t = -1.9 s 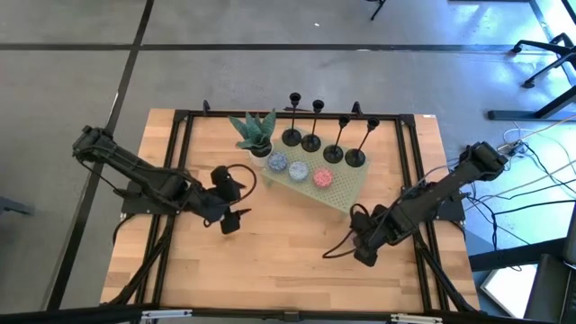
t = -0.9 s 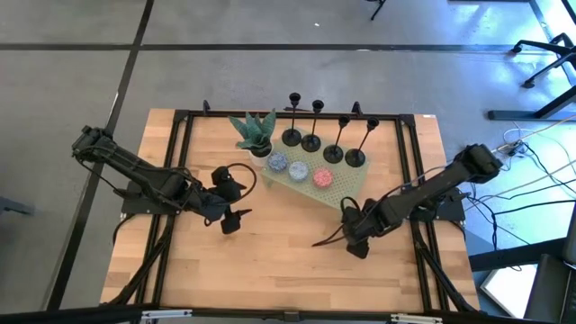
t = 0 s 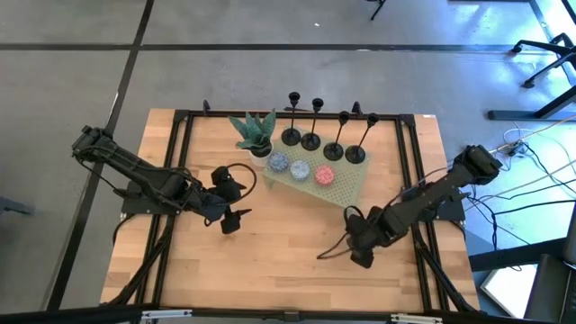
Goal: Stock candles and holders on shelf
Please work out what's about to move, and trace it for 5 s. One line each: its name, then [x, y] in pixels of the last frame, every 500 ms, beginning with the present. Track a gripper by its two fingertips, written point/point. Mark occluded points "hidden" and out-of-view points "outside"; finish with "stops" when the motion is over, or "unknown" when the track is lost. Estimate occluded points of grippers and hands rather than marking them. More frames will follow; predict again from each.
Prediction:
robot's right gripper: [359, 249]/[367, 233] [357, 244]/[366, 228] [357, 239]/[367, 224] [357, 236]/[366, 221] [357, 239]/[366, 223] [358, 236]/[367, 221] [354, 231]/[364, 216] [351, 234]/[361, 220] [343, 254]/[351, 241] [331, 264]/[334, 246] [346, 207]/[355, 188]

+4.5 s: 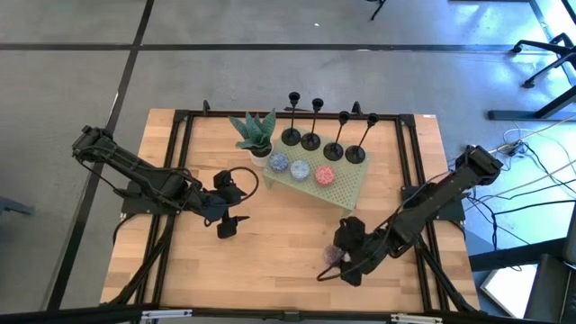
robot's right gripper: [331, 264]/[334, 246] [346, 207]/[355, 188] [346, 193]/[355, 175] [342, 194]/[351, 176] [340, 194]/[350, 177] [341, 198]/[350, 180] [341, 196]/[349, 178] [341, 197]/[349, 179] [342, 196]/[351, 178] [341, 193]/[352, 173] [331, 202]/[341, 179]

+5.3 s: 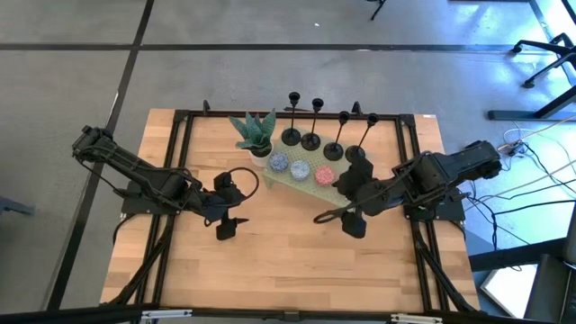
robot's left gripper: [246, 199]/[248, 220] [246, 199]/[248, 220] [246, 201]/[247, 222] [232, 171]/[230, 195] [211, 150]/[215, 173] [209, 148]/[217, 168] [207, 150]/[210, 172] [220, 169]/[220, 192] [223, 175]/[222, 198] [229, 177]/[227, 199] [230, 179]/[227, 199]
robot's right gripper: [328, 211]/[333, 186] [328, 214]/[330, 187] [355, 240]/[349, 210] [368, 231]/[364, 205] [371, 229]/[365, 205] [372, 227]/[363, 203] [379, 219]/[370, 195] [379, 219]/[370, 196] [374, 221]/[365, 198] stops

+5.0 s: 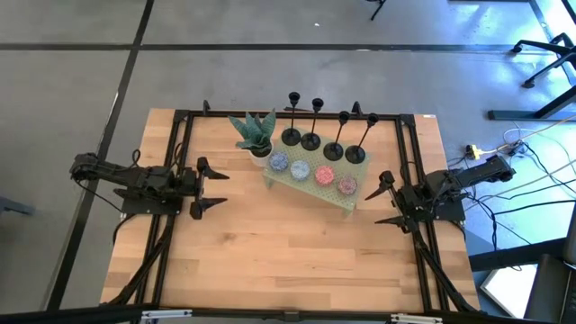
robot's left gripper: [230, 179]/[227, 199] [229, 174]/[228, 194] [229, 177]/[228, 195] [229, 186]/[228, 189] [229, 188]/[229, 188] [224, 189]/[224, 189] [224, 189]/[224, 189] [225, 190]/[224, 190] [227, 191]/[227, 191] stops
robot's right gripper: [375, 223]/[365, 200] [365, 195]/[366, 173] [367, 197]/[366, 176] [365, 191]/[365, 188] [365, 189]/[365, 187] [367, 200]/[367, 198] [366, 203]/[366, 201] stops

